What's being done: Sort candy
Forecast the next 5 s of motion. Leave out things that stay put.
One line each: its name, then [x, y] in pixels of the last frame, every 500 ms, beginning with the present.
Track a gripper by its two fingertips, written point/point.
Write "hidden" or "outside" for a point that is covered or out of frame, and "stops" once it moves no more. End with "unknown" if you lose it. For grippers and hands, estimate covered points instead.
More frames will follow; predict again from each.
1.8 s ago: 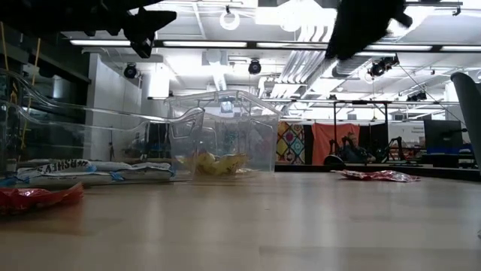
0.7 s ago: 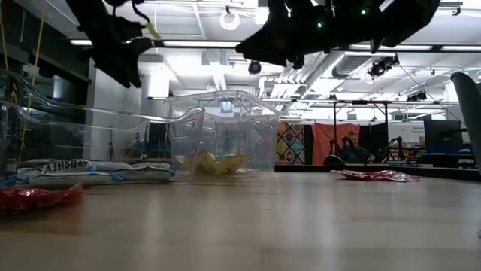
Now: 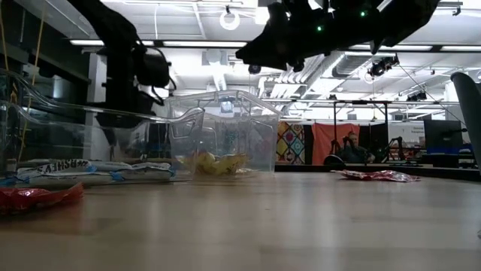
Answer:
red Skittles packet: hidden hidden hidden [132, 109] [163, 45] [190, 11] [208, 8] [219, 6] [227, 10] [232, 17] hidden
robot's left gripper: [115, 143]/[123, 145] [125, 159]/[132, 162] [116, 166]/[122, 169] [137, 107]/[137, 107] [164, 9]/[164, 9] [194, 5]/[194, 5] [207, 1]/[207, 1] outside outside [210, 10]/outside [163, 48]/[156, 38]
robot's right gripper: [237, 54]/[243, 60] [238, 62]/[245, 67] [238, 64]/[245, 68] [237, 57]/[244, 62] [232, 10]/[234, 18] outside/[236, 10] outside/[236, 7] outside/[236, 1] outside [235, 6]/[235, 6] outside/[306, 1]

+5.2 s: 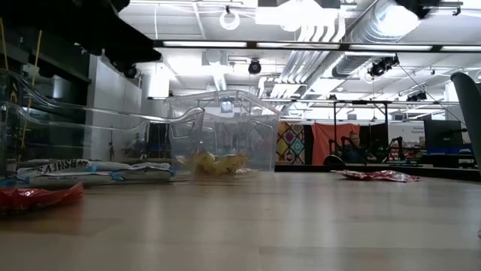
red Skittles packet: [356, 175] [356, 175] [356, 175] [356, 175] [356, 175] [356, 175] [356, 175] [356, 175] [358, 175] [354, 163] hidden
robot's left gripper: [160, 55]/[153, 46] [158, 17]/[151, 7] [157, 10]/[149, 0] [156, 15]/[149, 5] [156, 15]/[149, 4] [156, 16]/[149, 5] [153, 27]/[146, 14] [157, 15]/[150, 4] stops
robot's right gripper: outside outside outside outside outside [327, 50]/[340, 50] [361, 91]/[374, 87] [337, 147]/[353, 149] [337, 169]/[355, 169] [343, 175]/[348, 175] [327, 99]/[327, 99]

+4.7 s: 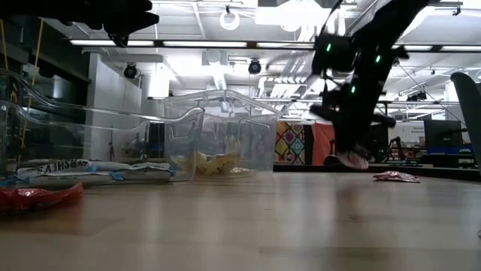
robot's left gripper: [157, 18]/[150, 7] [156, 19]/[150, 9] [156, 20]/[150, 9] [156, 20]/[150, 9] [156, 20]/[150, 9] [157, 15]/[151, 4] [157, 26]/[155, 17] [142, 81]/[149, 80] [117, 125]/[125, 127] [104, 148]/[111, 151] [103, 159]/[110, 162]
robot's right gripper: [339, 159]/[340, 159] [362, 43]/[362, 43] outside outside outside outside outside/[353, 9] [292, 51]/[300, 54] [252, 78]/[260, 80] [249, 89]/[256, 91] [248, 90]/[255, 92]

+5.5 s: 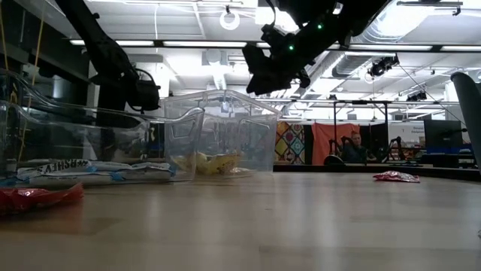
red Skittles packet: hidden [136, 104] [170, 56] [224, 5] [247, 8] [238, 16] [236, 15] [245, 16] [287, 14] [432, 9] hidden
robot's left gripper: [104, 160]/[106, 161] [120, 133]/[120, 133] [163, 43]/[163, 43] outside outside [219, 1]/[219, 1] outside [221, 4]/[220, 2] [199, 46]/[196, 44] [196, 37]/[191, 32] [196, 35]/[192, 29]
robot's right gripper: [248, 91]/[255, 92] [249, 74]/[256, 76] [263, 20]/[268, 24] outside outside outside [244, 14]/[242, 11] [243, 12]/[242, 12] [287, 18]/[287, 18] [417, 7]/[417, 7] outside

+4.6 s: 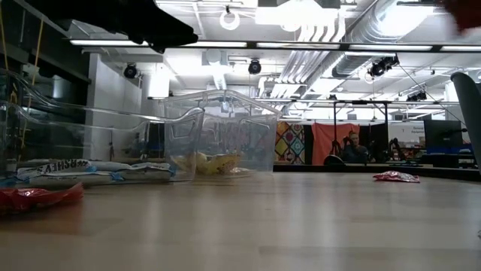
red Skittles packet: [396, 177] [396, 177] [396, 177] [396, 177] [396, 177] [396, 177] [396, 177] [396, 177] [396, 177] [394, 176] [384, 72]
robot's left gripper: [196, 38]/[191, 32] [197, 33]/[193, 26] [195, 33]/[192, 23] outside outside outside outside outside [192, 5]/outside [193, 12]/outside outside
robot's right gripper: outside outside outside outside/[383, 14] [333, 37]/[345, 39] [308, 38]/[320, 43] [292, 22]/[310, 39] [347, 90]/[369, 91] [387, 159]/[416, 158] [388, 184]/[412, 185] [354, 106]/[355, 107]

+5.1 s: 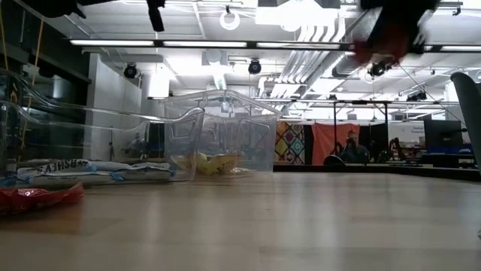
red Skittles packet: hidden hidden hidden hidden hidden hidden hidden [422, 181] [378, 74] hidden hidden
robot's right gripper: [364, 65]/[364, 66] outside outside outside outside outside outside [479, 213]/[475, 212] [329, 58]/[329, 58] outside outside

